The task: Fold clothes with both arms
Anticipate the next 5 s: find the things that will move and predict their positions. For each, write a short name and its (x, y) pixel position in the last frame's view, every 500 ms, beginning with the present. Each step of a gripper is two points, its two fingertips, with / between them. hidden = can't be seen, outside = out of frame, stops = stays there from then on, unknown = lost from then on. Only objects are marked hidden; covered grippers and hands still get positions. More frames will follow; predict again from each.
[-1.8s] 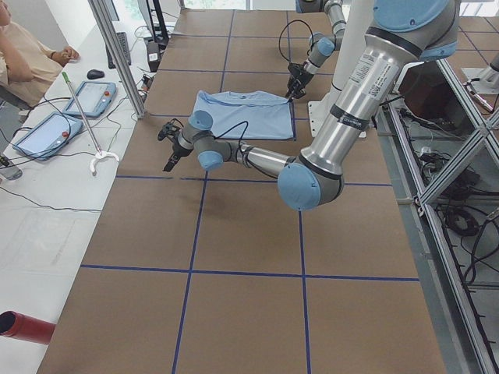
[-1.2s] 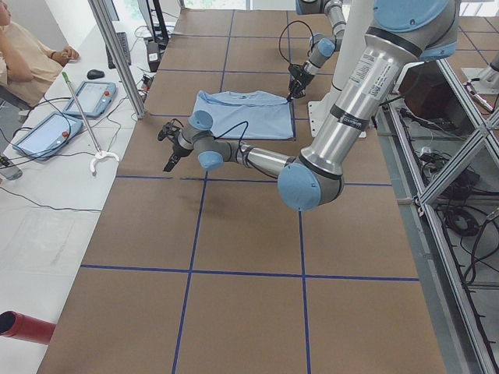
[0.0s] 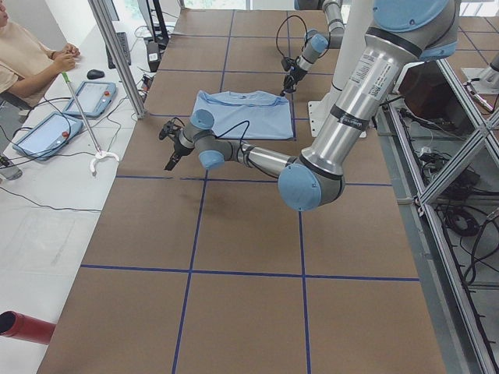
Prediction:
robot's left gripper: (168, 169)/(177, 155) (169, 168)/(178, 154) (169, 168)/(178, 154) (170, 167)/(180, 154) (183, 158)/(190, 142) (233, 138)/(236, 121) (272, 136)/(269, 120) (285, 136)/(283, 129) (291, 135)/(289, 128) stops
robot's right gripper: (281, 97)/(281, 97) (282, 89)/(282, 89) (287, 90)/(287, 90) (287, 91)/(287, 89) (280, 86)/(281, 81) (268, 79)/(271, 76) (260, 76)/(264, 74) stops

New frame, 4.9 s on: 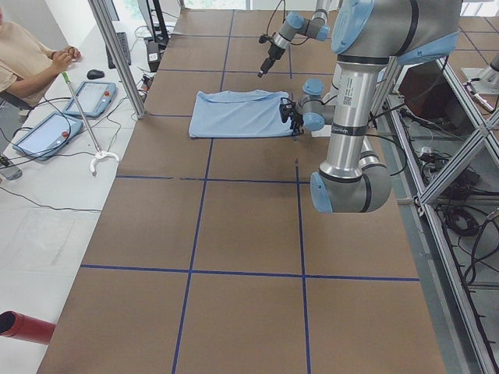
robot's right gripper: (258, 78)/(263, 74) (258, 78)/(263, 75) (258, 78)/(263, 75) (258, 78)/(263, 75) (259, 79)/(265, 77) (265, 89)/(272, 85) (274, 94)/(283, 89) (278, 99)/(287, 94) (278, 102)/(287, 97) stops

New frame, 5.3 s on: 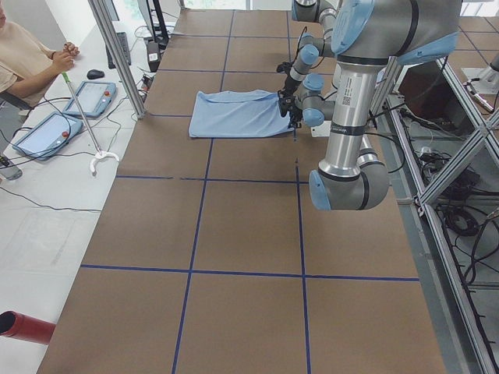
light blue shirt: (242, 115) (242, 114) (242, 113) (254, 111) (261, 111) (258, 112) (255, 114) (251, 115) (248, 117) stops
robot's left gripper: (290, 126)/(290, 126) (290, 125)/(290, 125) (290, 117)/(290, 117) (299, 99)/(299, 99) (297, 95)/(297, 94) (275, 99)/(274, 99) (249, 106)/(249, 105) (233, 118)/(233, 117) (230, 122)/(230, 122) (227, 126)/(227, 126) (221, 127)/(223, 121)
robot's right gripper: (278, 104)/(283, 102) (277, 102)/(277, 101) (276, 95)/(277, 95) (287, 78)/(288, 78) (290, 71)/(290, 71) (276, 81)/(277, 80) (260, 84)/(260, 84) (244, 89)/(245, 89) (233, 97)/(233, 96) (230, 96)/(230, 96) (226, 96)/(232, 92)

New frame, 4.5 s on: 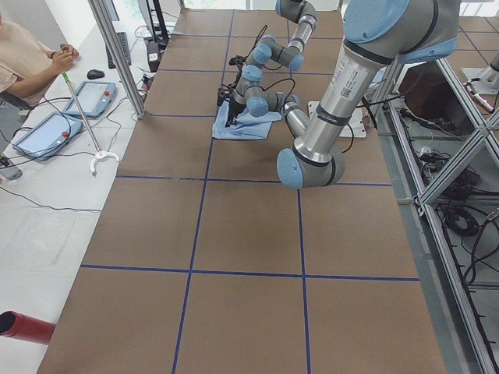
robot's left gripper: (227, 126)/(227, 126) (221, 128)/(223, 120) (217, 131)/(222, 117) (238, 128)/(241, 113) (264, 126)/(264, 114) (275, 124)/(274, 114) (278, 123)/(277, 114) stops
robot's right gripper: (230, 96)/(230, 96) (226, 96)/(232, 92) (238, 98)/(244, 89) (239, 90)/(242, 80) (232, 81)/(234, 72) stops

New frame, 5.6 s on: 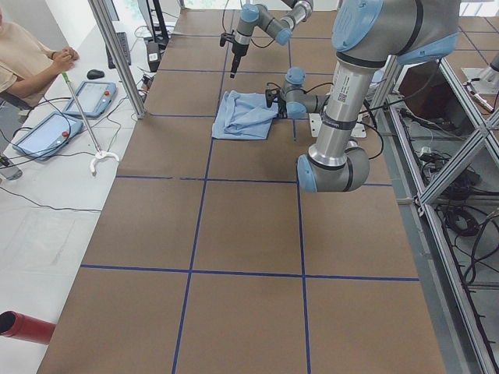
light blue shirt: (244, 116) (244, 116) (243, 116) (241, 116) (239, 115) (239, 116) (239, 116) (239, 116) (238, 116) (236, 117) (233, 118)
robot's left gripper: (279, 116)/(279, 115) (270, 105)/(270, 104) (250, 97)/(250, 97) (229, 94)/(229, 93) (221, 94)/(221, 94) (217, 100)/(218, 90) (215, 117)/(218, 103) (220, 121)/(222, 109) (234, 120)/(235, 111) (234, 118)/(234, 117) (218, 118)/(218, 118)

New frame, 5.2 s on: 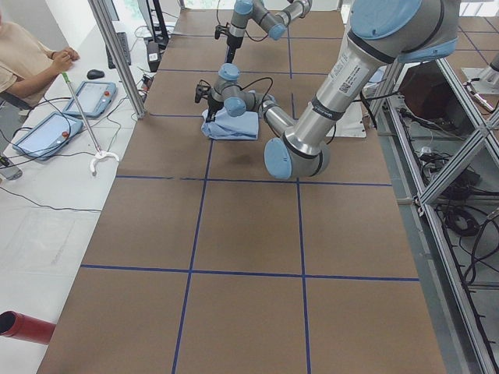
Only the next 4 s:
robot's left gripper: (209, 121)/(209, 121) (203, 122)/(204, 117) (210, 115)/(215, 101) (210, 112)/(220, 100) (191, 134)/(207, 123) (204, 187)/(218, 169) (225, 220)/(235, 198) (234, 228)/(244, 204) (231, 228)/(242, 205)
robot's right gripper: (227, 71)/(229, 62) (227, 71)/(229, 62) (224, 64)/(226, 55) (220, 34)/(220, 25) outside outside (259, 0)/outside stops

